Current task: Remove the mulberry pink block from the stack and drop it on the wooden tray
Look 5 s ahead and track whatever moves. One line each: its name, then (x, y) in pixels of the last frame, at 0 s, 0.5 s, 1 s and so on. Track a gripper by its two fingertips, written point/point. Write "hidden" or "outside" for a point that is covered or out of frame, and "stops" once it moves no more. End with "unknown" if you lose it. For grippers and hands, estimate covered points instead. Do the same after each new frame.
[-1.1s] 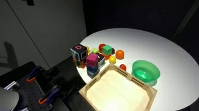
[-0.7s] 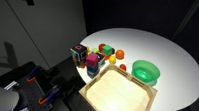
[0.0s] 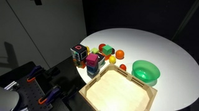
gripper: (38, 6)/(32, 1) (55, 1)/outside (63, 2)/outside (72, 2)/(62, 1) (72, 3)/(62, 1) (75, 15)/(65, 11) (85, 29)/(72, 25) (95, 39)/(81, 35) (97, 49)/(84, 43) (96, 55)/(84, 49) (97, 59)/(85, 53)

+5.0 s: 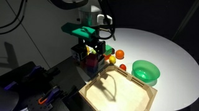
mulberry pink block: (92, 60) (92, 60) (93, 60) (93, 60) (96, 59) (100, 62) (104, 68) (108, 74) (109, 76) stops
gripper: (97, 59)/(85, 53) (98, 63)/(86, 56) (96, 63)/(89, 60) (97, 62)/(90, 58) (98, 61)/(92, 57) (101, 65)/(95, 59) (103, 64)/(93, 55) (96, 57)/(87, 49) (89, 46)/(79, 39) (75, 39)/(66, 33) (69, 36)/(61, 30)

